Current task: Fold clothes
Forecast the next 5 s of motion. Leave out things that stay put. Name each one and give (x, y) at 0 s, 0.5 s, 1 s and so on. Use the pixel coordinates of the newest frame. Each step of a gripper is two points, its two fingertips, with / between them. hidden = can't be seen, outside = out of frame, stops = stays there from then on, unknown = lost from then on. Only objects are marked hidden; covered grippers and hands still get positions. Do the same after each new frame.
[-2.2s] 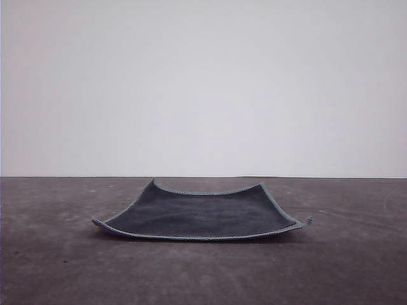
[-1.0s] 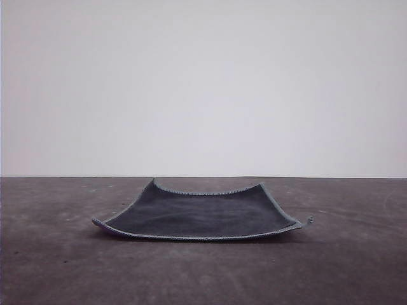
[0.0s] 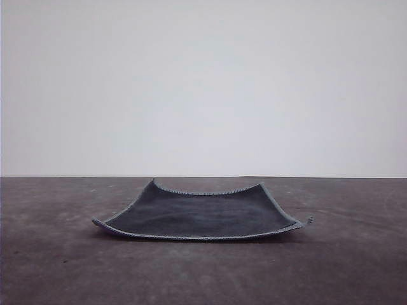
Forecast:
robot's left gripper: outside outside (17, 92)/(18, 91) (27, 121)/(48, 114) (54, 127)/(73, 116) (104, 155)/(119, 144) (135, 181)/(149, 171) (140, 190)/(154, 180) (155, 197)/(167, 188) (161, 192)/(161, 192) (153, 188)/(154, 188)
robot's right gripper: outside outside (404, 75)/(404, 75) (385, 104)/outside (362, 106)/(390, 117) (305, 152)/(328, 165) (258, 159)/(277, 171) (244, 179)/(263, 191) (246, 186)/(254, 191) (249, 188)/(249, 188) (252, 175)/(252, 175)

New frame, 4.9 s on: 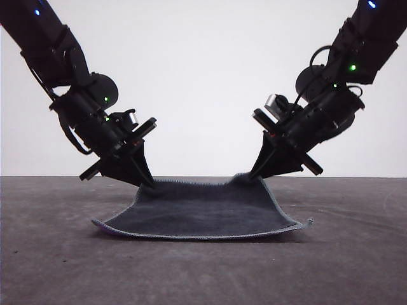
grey and purple cloth: (202, 210) (201, 206) (201, 196) (200, 195) (199, 195) (198, 214) (197, 219) stops
robot's left gripper: (155, 191)/(155, 191) (143, 187)/(143, 187) (135, 154)/(136, 154) (129, 161)/(129, 161) (120, 165)/(127, 160) (105, 174)/(134, 155) (95, 103)/(121, 86) (41, 84)/(71, 70) (11, 100)/(45, 85) (15, 99)/(49, 84) (16, 99)/(49, 84)
robot's right gripper: (250, 179)/(250, 179) (264, 176)/(264, 176) (271, 161)/(271, 161) (278, 158)/(278, 158) (276, 155)/(281, 160) (265, 144)/(295, 173) (287, 87)/(313, 111) outside/(388, 11) (323, 128)/(359, 153) (285, 185)/(318, 216) (246, 195)/(271, 221)

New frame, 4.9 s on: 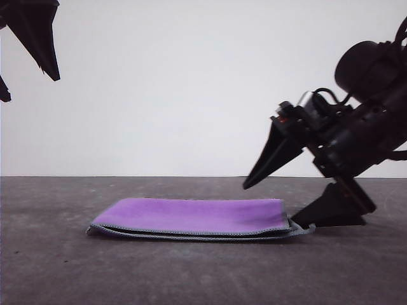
grey and purple cloth: (197, 219) (193, 218) (169, 212) (158, 210) (155, 211) (152, 212) stops
robot's left gripper: (16, 99)/(49, 84) (16, 99)/(50, 84) (16, 99)/(50, 84) (17, 99)/(50, 84) (17, 99)/(50, 84) (18, 98)/(51, 83) (15, 96)/(18, 95) (4, 87)/(4, 87) outside outside outside
robot's right gripper: (251, 192)/(280, 223) (254, 208)/(255, 208) (202, 169)/(203, 169) (151, 177)/(152, 177) (130, 176)/(130, 176) (119, 161)/(139, 186) (170, 159)/(173, 161) (292, 94)/(293, 94) outside outside outside

